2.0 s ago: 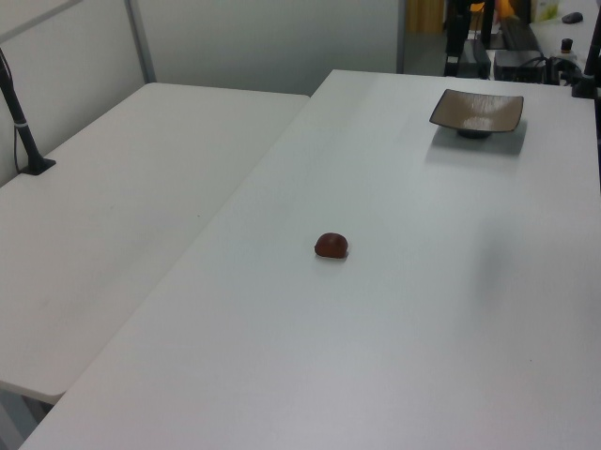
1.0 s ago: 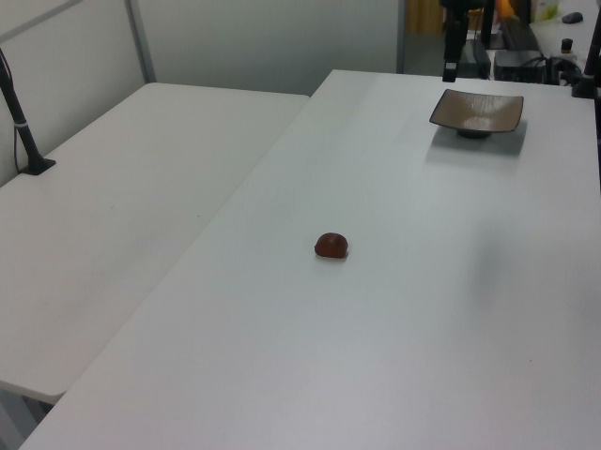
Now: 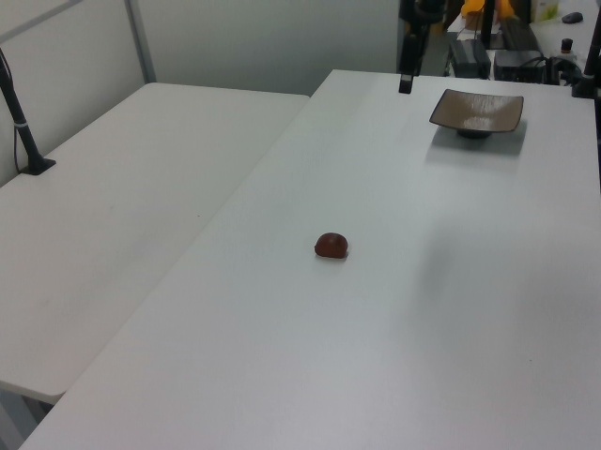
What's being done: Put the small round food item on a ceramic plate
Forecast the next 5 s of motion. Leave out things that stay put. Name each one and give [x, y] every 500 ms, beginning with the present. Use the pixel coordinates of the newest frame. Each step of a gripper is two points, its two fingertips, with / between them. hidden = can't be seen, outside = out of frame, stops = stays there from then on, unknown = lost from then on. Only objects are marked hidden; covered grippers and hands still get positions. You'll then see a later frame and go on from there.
small round brown food item: [332, 246] [332, 246] [332, 246] [332, 246] [332, 246] [332, 246] [332, 245] [332, 244] [332, 244] [334, 216] [360, 148]
gripper: [413, 78]/[404, 94] [375, 117]/[361, 134] [340, 165]/[326, 183] [332, 196]/[321, 219] [335, 206]/[324, 229] [335, 221]/[325, 242] [338, 230]/[331, 250] [340, 239]/[334, 255] [337, 246]/[335, 251] [331, 232]/[330, 236] [366, 148]/[365, 151]

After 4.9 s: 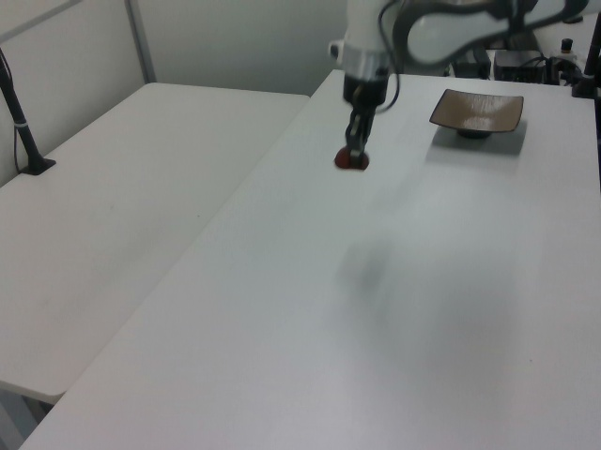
small round brown food item: [351, 158] [396, 106] [429, 67] [449, 56] [458, 65] [461, 86] [467, 107] [471, 118] stops
gripper: [355, 167]/[353, 170] [413, 84]/[412, 86] [432, 71]/[431, 73] [456, 57]/[457, 59] [462, 67]/[462, 69] [468, 87]/[469, 89] [471, 113]/[471, 115] [476, 119]/[476, 126] [479, 111]/[479, 126] [480, 101]/[479, 116] [471, 69]/[471, 84]

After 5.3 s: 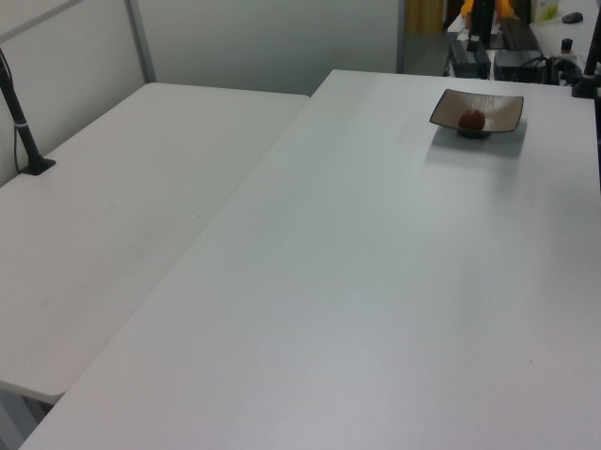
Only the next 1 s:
gripper: [473, 38]/[471, 52] [471, 41]/[468, 52] [456, 61]/[455, 74]

